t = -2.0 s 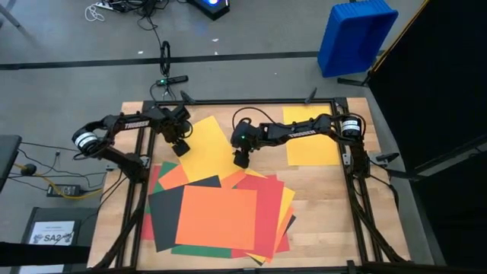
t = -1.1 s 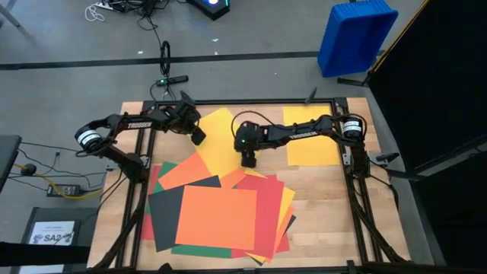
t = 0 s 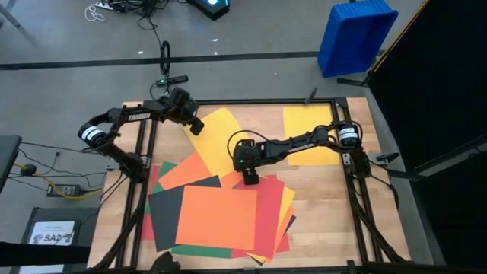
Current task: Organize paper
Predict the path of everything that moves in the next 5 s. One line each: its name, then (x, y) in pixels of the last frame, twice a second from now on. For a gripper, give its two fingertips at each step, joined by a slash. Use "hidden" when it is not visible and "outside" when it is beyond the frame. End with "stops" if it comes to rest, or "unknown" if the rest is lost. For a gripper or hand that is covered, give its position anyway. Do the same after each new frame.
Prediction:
yellow paper sheet: (221, 142) (223, 142) (223, 142) (222, 142) (222, 142) (222, 141) (224, 142) (226, 143) (228, 143) (229, 142) (232, 142)
robot's left gripper: (199, 120)/(204, 125) (202, 123)/(207, 127) (201, 119)/(206, 123) (200, 120)/(204, 124) (201, 126)/(205, 130) (202, 129)/(206, 132) (205, 132)/(208, 135) (210, 134)/(211, 137) (212, 133)/(212, 136) (215, 131)/(215, 135) (218, 129)/(218, 133)
robot's right gripper: (242, 169)/(241, 158) (240, 167)/(240, 156) (240, 166)/(240, 155) (240, 166)/(240, 155) (239, 164)/(240, 154) (239, 158)/(240, 147) stops

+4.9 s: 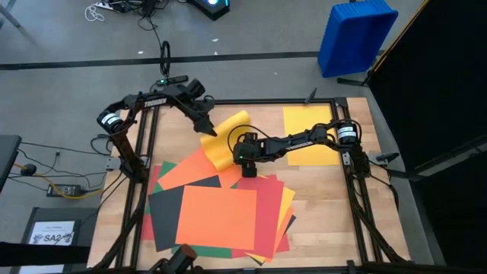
robot's left gripper: (217, 131)/(217, 135) (222, 126)/(221, 130) (222, 128)/(222, 133) (218, 130)/(219, 135) (215, 123)/(218, 129) (214, 125)/(215, 127) stops
robot's right gripper: (242, 160)/(243, 149) (242, 160)/(243, 149) (242, 161)/(243, 150) (242, 161)/(243, 150) (242, 161)/(243, 150) (242, 161)/(243, 150) (240, 150)/(242, 140) (240, 134)/(244, 127) (248, 119)/(252, 114) (245, 125)/(247, 122) (245, 125)/(248, 121)

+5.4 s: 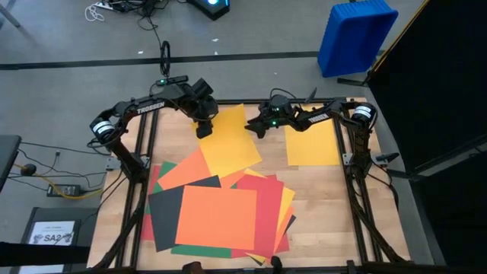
yellow paper sheet: (228, 141) (228, 141) (227, 142) (228, 141) (230, 138) (231, 135) (232, 136) (233, 138) (234, 139) (229, 150) (228, 156)
robot's left gripper: (213, 127)/(213, 127) (214, 127)/(214, 127) (214, 128)/(214, 128) (213, 127)/(213, 127) (223, 119)/(223, 119) (228, 116)/(228, 116) (234, 115)/(234, 115) (243, 121)/(243, 121) (241, 115)/(241, 115) (239, 114)/(239, 117) (224, 116)/(224, 119)
robot's right gripper: (245, 127)/(247, 123) (241, 130)/(243, 126) (242, 128)/(242, 128) (240, 127)/(240, 127) (240, 125)/(240, 125) (242, 121)/(242, 121) (248, 119)/(248, 119) (247, 121)/(247, 121) (250, 126)/(250, 126) (240, 141)/(240, 141) (239, 143)/(239, 143)

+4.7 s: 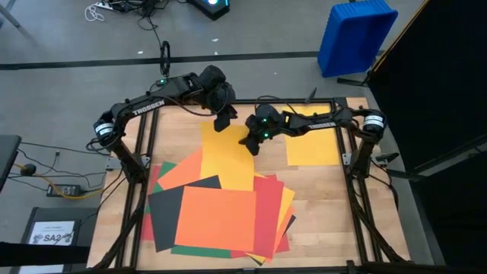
robot's left gripper: (236, 113)/(236, 116) (212, 119)/(212, 121) (199, 131)/(201, 133) (197, 135)/(201, 138) (205, 137)/(208, 141) (206, 144)/(208, 148) (213, 151)/(213, 154) (215, 148)/(215, 148) (216, 146)/(216, 146) stops
robot's right gripper: (239, 142)/(239, 142) (239, 143)/(239, 143) (239, 143)/(239, 143) (238, 143)/(238, 143) (238, 143)/(238, 143) (238, 142)/(238, 142) (238, 140)/(238, 140) (239, 139)/(239, 139) (241, 140)/(242, 139) (249, 151)/(251, 149) (243, 159)/(245, 158)

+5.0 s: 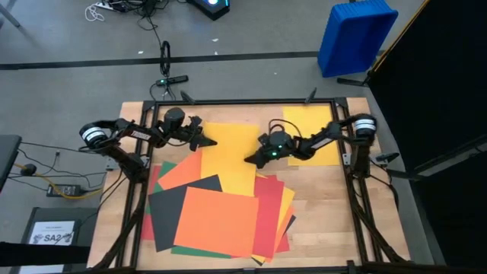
yellow paper sheet: (229, 158) (227, 156) (226, 152) (228, 144) (232, 135) (239, 130) (250, 127) (263, 125) (279, 125) (294, 123) (305, 123)
robot's left gripper: (218, 143)/(218, 143) (218, 143)/(218, 143) (222, 134)/(222, 134) (219, 125)/(219, 125) (220, 123)/(220, 123) (230, 116)/(230, 116) (235, 113)/(235, 113) (257, 115)/(257, 115) (269, 112)/(269, 112) (283, 114)/(283, 114) (280, 108)/(280, 108)
robot's right gripper: (243, 159)/(245, 158) (233, 160)/(233, 160) (233, 149)/(233, 149) (237, 140)/(237, 140) (246, 132)/(246, 132) (248, 127)/(248, 127) (262, 121)/(262, 121) (270, 120)/(270, 120) (290, 117)/(290, 117) (300, 118)/(300, 118) (316, 117)/(316, 117)

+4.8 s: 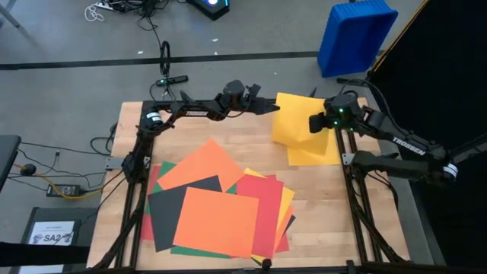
yellow paper sheet: (302, 123) (309, 124) (310, 129) (307, 131) (304, 132) (304, 136) (302, 141) (292, 147) stops
robot's left gripper: (280, 108)/(280, 108) (279, 107)/(279, 107) (279, 110)/(279, 110) (277, 116)/(277, 116) (272, 125)/(272, 125) (273, 127)/(273, 127) (273, 128)/(273, 128) (273, 129)/(273, 129) (266, 141)/(266, 141) (255, 140)/(255, 140) (258, 142)/(258, 142)
robot's right gripper: (313, 117)/(313, 117) (321, 113)/(321, 113) (329, 116)/(329, 116) (327, 117)/(327, 117) (321, 117)/(321, 117) (315, 117)/(316, 117) (311, 120)/(318, 116) (312, 124)/(322, 118) (307, 138)/(312, 133) (312, 150)/(312, 150) (320, 150)/(320, 150)

